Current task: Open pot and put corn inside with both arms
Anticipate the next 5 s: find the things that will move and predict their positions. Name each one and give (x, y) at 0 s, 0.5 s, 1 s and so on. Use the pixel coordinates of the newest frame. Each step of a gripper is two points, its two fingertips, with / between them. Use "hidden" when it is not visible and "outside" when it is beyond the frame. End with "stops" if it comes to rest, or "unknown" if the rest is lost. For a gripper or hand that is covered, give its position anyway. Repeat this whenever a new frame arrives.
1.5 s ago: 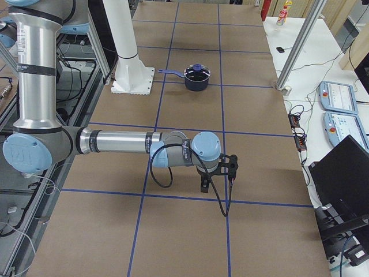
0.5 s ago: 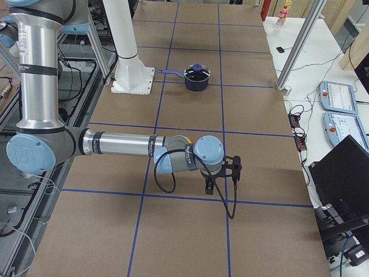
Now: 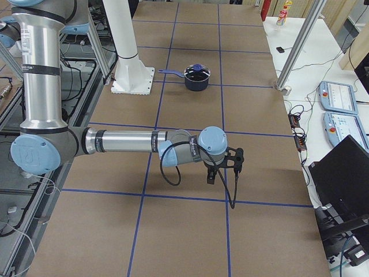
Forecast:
robot's left gripper: outside outside (218, 7)/(219, 10) (217, 16)/(219, 20) (213, 31)/(216, 36) (206, 43)/(209, 49) (199, 52)/(201, 59) (197, 61)/(199, 67) (196, 64)/(198, 71) stops
robot's right gripper: (215, 158)/(212, 178) (220, 151)/(215, 169) (220, 146)/(214, 163) (217, 141)/(210, 157) (209, 136)/(203, 151) (201, 132)/(194, 147) (197, 134)/(189, 147) stops

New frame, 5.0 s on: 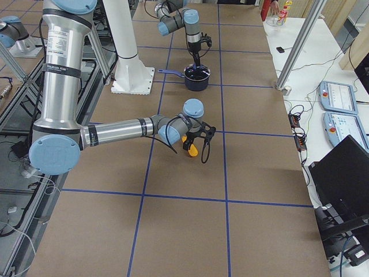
glass lid with blue knob: (197, 72) (199, 57) (200, 43) (200, 36) (201, 33) (203, 32) (204, 32) (204, 32) (203, 32) (204, 34) (205, 36)
yellow corn cob: (190, 147) (190, 147) (190, 147) (190, 147) (190, 146) (191, 146) (192, 146) (194, 144) (197, 142) (202, 132) (210, 117)
robot's left gripper: (196, 66)/(198, 70) (198, 53)/(198, 57) (200, 37)/(200, 41) (200, 30)/(199, 34) (202, 26)/(200, 30) (205, 25)/(203, 29) (205, 27)/(203, 31) (204, 27)/(202, 31) (204, 27)/(202, 31) (204, 28)/(202, 32) (205, 30)/(203, 34)
robot's right gripper: (196, 135)/(188, 148) (197, 137)/(189, 150) (198, 138)/(190, 150) (198, 139)/(190, 151) (197, 140)/(189, 152) (196, 140)/(188, 152) (196, 140)/(189, 151) (195, 141)/(191, 148) (196, 140)/(193, 146) (206, 128)/(202, 133) (215, 111)/(210, 116)

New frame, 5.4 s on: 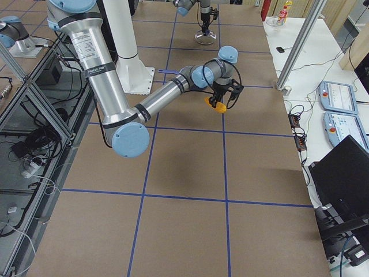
yellow corn cob: (216, 105) (214, 97) (213, 90) (205, 81) (199, 74) (198, 72) (197, 70) (196, 73) (195, 76) (194, 80) (194, 80)
robot's left gripper: (206, 32)/(204, 36) (207, 32)/(205, 36) (208, 30)/(205, 35) (211, 22)/(209, 26) (214, 9)/(212, 12) outside/(213, 0) outside outside outside outside outside
robot's right gripper: (218, 102)/(213, 107) (218, 94)/(213, 99) (215, 88)/(211, 92) (210, 78)/(205, 82) (199, 70)/(195, 74) (195, 65)/(191, 68) (198, 67)/(194, 70) (199, 71)/(196, 74) (201, 70)/(196, 75) (211, 71)/(206, 81) (234, 86)/(234, 99)

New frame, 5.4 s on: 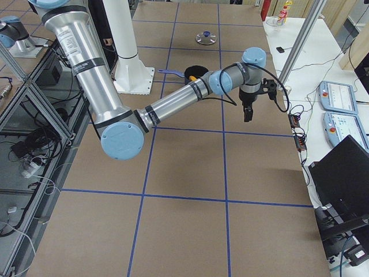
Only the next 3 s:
robot's right gripper: (244, 107)/(246, 123) (236, 140)/(238, 159) (223, 160)/(222, 181) (215, 167)/(213, 188) (215, 167)/(213, 188) (218, 165)/(216, 186) (218, 165)/(217, 186)

